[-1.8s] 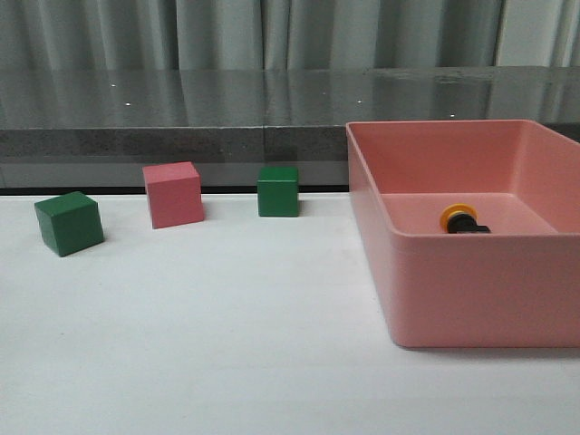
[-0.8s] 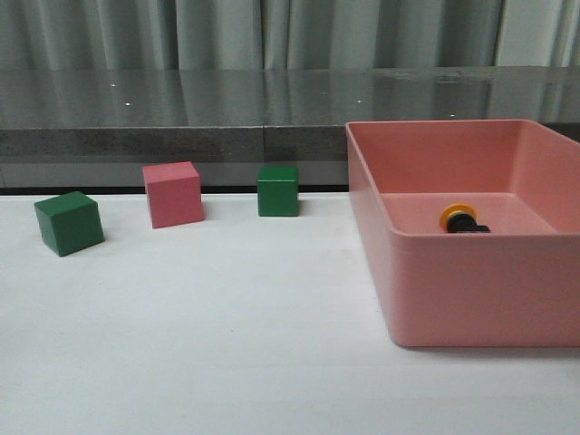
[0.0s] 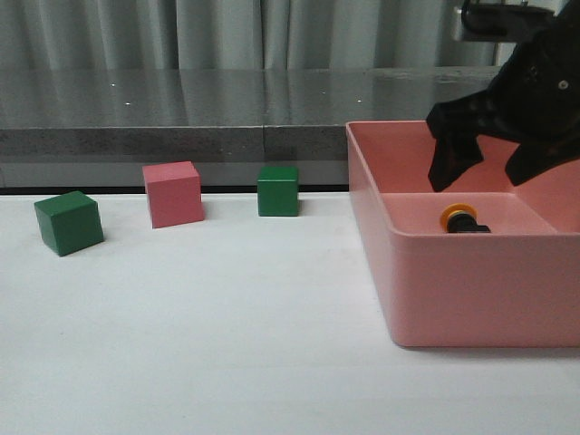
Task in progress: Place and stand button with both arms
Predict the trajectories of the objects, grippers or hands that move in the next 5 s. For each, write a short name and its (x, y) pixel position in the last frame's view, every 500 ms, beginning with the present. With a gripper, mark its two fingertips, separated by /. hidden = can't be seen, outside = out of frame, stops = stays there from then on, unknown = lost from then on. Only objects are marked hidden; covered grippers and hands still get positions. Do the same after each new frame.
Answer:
yellow-capped push button switch: (465, 224) (462, 226) (457, 186) (304, 59) (160, 257) (170, 292) stops
robot's right gripper: (450, 182)/(512, 179) (443, 257)/(498, 253) (445, 201)/(484, 199) (298, 78)/(325, 68) (173, 279)/(181, 245) (172, 308)/(181, 267) (157, 231)/(171, 195) outside outside outside outside

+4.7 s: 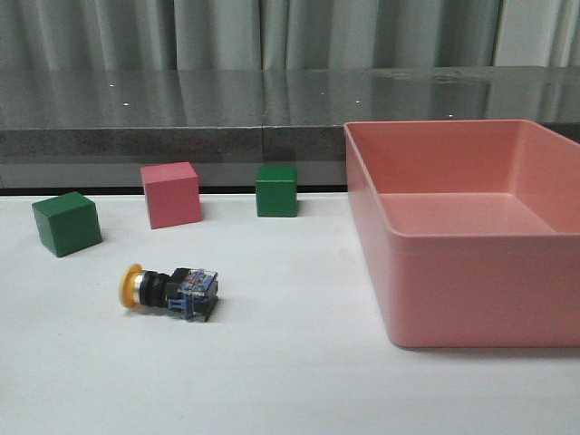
yellow-capped push button switch: (170, 292) (170, 292) (170, 292) (170, 292) (170, 292) (170, 292) (171, 291) (166, 269) (144, 192) (134, 186) (133, 228)
robot's left gripper: outside outside outside/(40, 127) (118, 149)/(132, 173) (131, 209)/(127, 236) (155, 242)/(147, 275) (167, 274)/(157, 313) (171, 287)/(166, 304) (124, 154)/(114, 171) (129, 180)/(112, 201) (132, 212)/(115, 234)

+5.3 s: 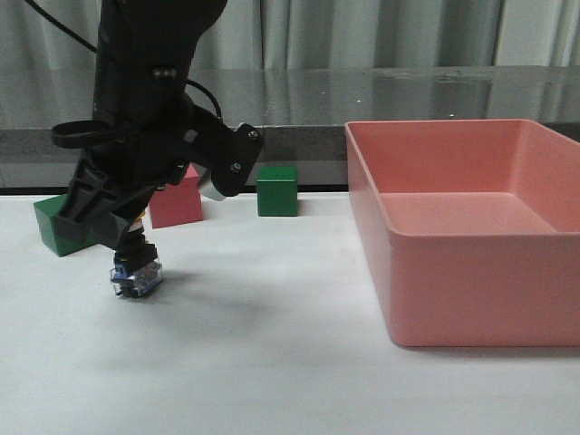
yellow-capped push button switch: (132, 253) (128, 258) (125, 261) stops
robot's left gripper: (126, 214)/(108, 237) (129, 174)/(104, 215) (106, 99)/(106, 105) outside outside outside outside outside outside stops

